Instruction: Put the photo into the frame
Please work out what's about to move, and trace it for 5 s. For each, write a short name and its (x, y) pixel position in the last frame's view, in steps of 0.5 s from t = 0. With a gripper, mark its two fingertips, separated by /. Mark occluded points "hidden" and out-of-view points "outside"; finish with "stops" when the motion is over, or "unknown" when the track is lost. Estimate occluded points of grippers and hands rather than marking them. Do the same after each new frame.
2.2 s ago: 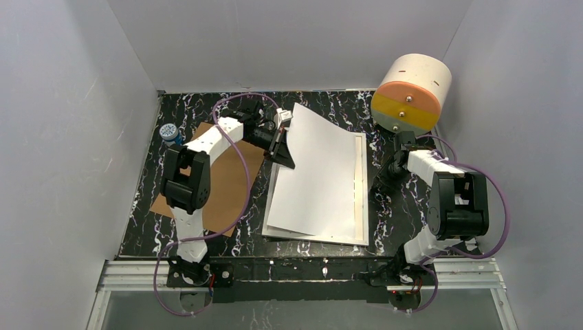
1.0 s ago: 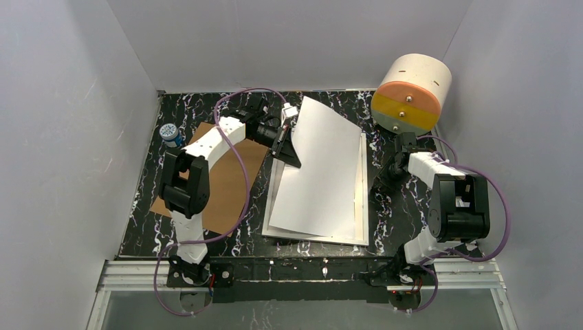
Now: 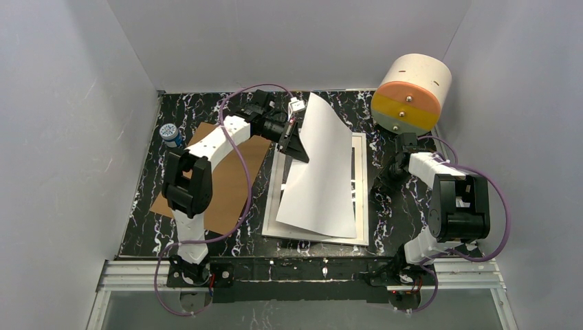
white photo sheet: (322, 169) (323, 167) (325, 178) (324, 183) (321, 180) (321, 181) (320, 183) (320, 183) (319, 184) (316, 184) (314, 183)
robot's left gripper: (309, 160)/(310, 160) (313, 152)/(313, 152) (310, 164)/(311, 164) (297, 165)/(297, 165) (291, 170)/(292, 170) (289, 170)/(290, 169) (294, 174)/(295, 173) (286, 171)/(301, 165) (265, 156)/(286, 153) (230, 158)/(251, 152) (199, 153)/(219, 143)
robot's right gripper: (374, 187)/(380, 192) (374, 187)/(380, 192) (374, 187)/(380, 192) (374, 187)/(380, 192) (374, 187)/(380, 192) (374, 187)/(380, 192) (374, 187)/(380, 192) (374, 187)/(380, 192) (372, 184)/(379, 190) (359, 184)/(366, 189) (363, 160)/(378, 169)

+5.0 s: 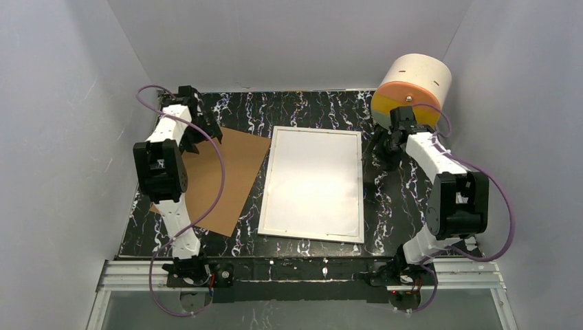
brown backing board: (213, 177) (213, 177) (213, 177) (212, 177) (212, 177) (210, 173) (215, 169) (244, 171) (267, 177) stops
robot's left gripper: (198, 152)/(219, 143) (177, 144)/(199, 135) (172, 159)/(192, 148) (179, 159)/(196, 149) (180, 160)/(194, 151) (176, 159)/(188, 152) (180, 159)/(191, 151) (212, 156)/(222, 150) (227, 163)/(239, 156) stops
robot's right gripper: (363, 159)/(378, 169) (279, 150)/(294, 158) (245, 161)/(259, 171) (247, 170)/(263, 179) (241, 170)/(256, 178) (238, 166)/(252, 173) (235, 146)/(248, 152) (264, 155)/(277, 162) (276, 148)/(289, 157) (309, 158)/(326, 169) (300, 170)/(315, 179)

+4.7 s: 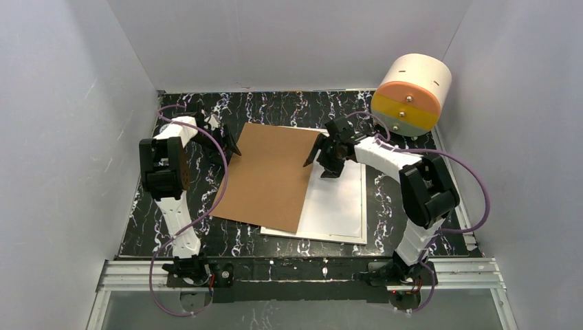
brown backing board: (268, 177) (268, 177) (265, 176) (265, 176) (265, 173) (261, 162) (279, 152) (328, 141) (326, 160) (323, 167) (321, 170)
robot's left gripper: (225, 164)/(240, 155) (226, 164)/(240, 154) (226, 164)/(240, 154) (226, 164)/(240, 154) (226, 164)/(240, 154) (227, 164)/(240, 154) (227, 164)/(241, 154) (245, 166)/(259, 157) (261, 165)/(269, 160) stops
robot's right gripper: (305, 165)/(322, 175) (296, 168)/(310, 178) (295, 167)/(309, 177) (295, 168)/(309, 177) (294, 162)/(303, 169) (275, 158)/(275, 158) (297, 147)/(297, 147) (345, 139)/(345, 139) (344, 152)/(344, 152) (340, 162)/(340, 162) (338, 165)/(338, 165)

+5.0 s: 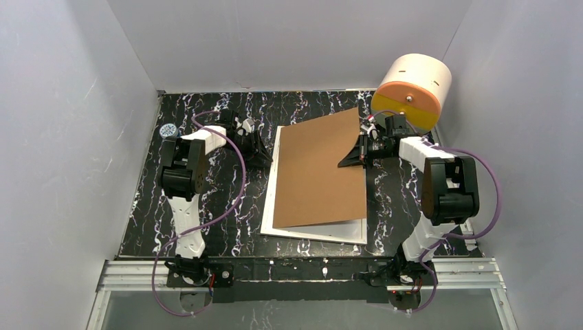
brown backing board: (321, 170) (319, 173) (317, 175) (316, 178) (317, 178) (319, 179) (321, 182) stops
robot's right gripper: (338, 165)/(338, 165) (338, 171)/(338, 171) (338, 173)/(338, 173) (336, 175)/(339, 179) (338, 173)/(347, 180) (336, 175)/(347, 182) (341, 177)/(356, 186) (345, 177)/(362, 187) (354, 180)/(365, 187) stops

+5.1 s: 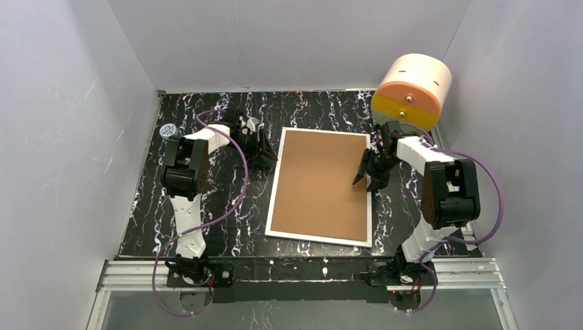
white picture frame: (322, 185) (320, 184) (321, 180) (321, 180) (321, 180) (317, 178) (309, 175) (305, 171) stops
brown backing board: (322, 185) (320, 184) (321, 177) (321, 178) (321, 178) (317, 177) (309, 174) (305, 170) stops
robot's left gripper: (269, 166)/(278, 160) (274, 168)/(282, 163) (273, 168)/(281, 163) (273, 168)/(282, 162) (271, 169)/(285, 162) (260, 182)/(276, 176) (262, 183)/(276, 177) (244, 165)/(265, 160) (223, 166)/(248, 155) (237, 201)/(259, 186) (243, 202)/(263, 187)
robot's right gripper: (354, 183)/(367, 190) (354, 183)/(363, 187) (356, 171)/(365, 175) (355, 166)/(371, 170) (351, 179)/(366, 185) (360, 195)/(379, 207) (339, 197)/(356, 209) (331, 192)/(351, 201) (339, 131)/(360, 137) (336, 127)/(356, 128) (330, 130)/(349, 132)

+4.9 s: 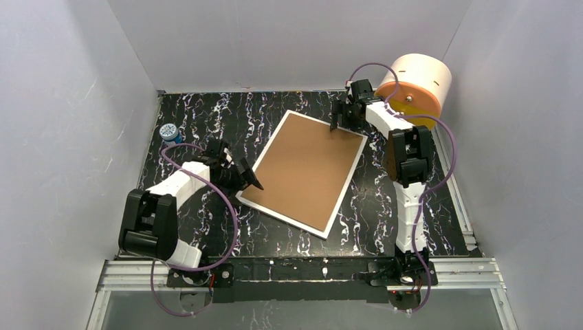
white picture frame: (305, 171) (289, 189) (281, 198) (282, 196) (284, 193) (285, 188) (286, 184) (287, 181) stops
brown backing board: (305, 170) (289, 189) (281, 197) (282, 195) (284, 192) (285, 188) (286, 183) (287, 180) stops
robot's left gripper: (242, 204)/(262, 188) (238, 191)/(259, 176) (217, 184)/(241, 172) (212, 214)/(232, 195) (222, 189)/(239, 171) (217, 177)/(237, 162) (221, 184)/(239, 170) (224, 189)/(242, 174) stops
robot's right gripper: (331, 129)/(350, 131) (329, 156)/(349, 160) (331, 176)/(350, 183) (331, 176)/(351, 184) (333, 180)/(352, 187) (338, 176)/(357, 185) (337, 192)/(354, 200) (335, 194)/(352, 202) (334, 195)/(352, 202) (340, 185)/(353, 196) (342, 185)/(347, 191)

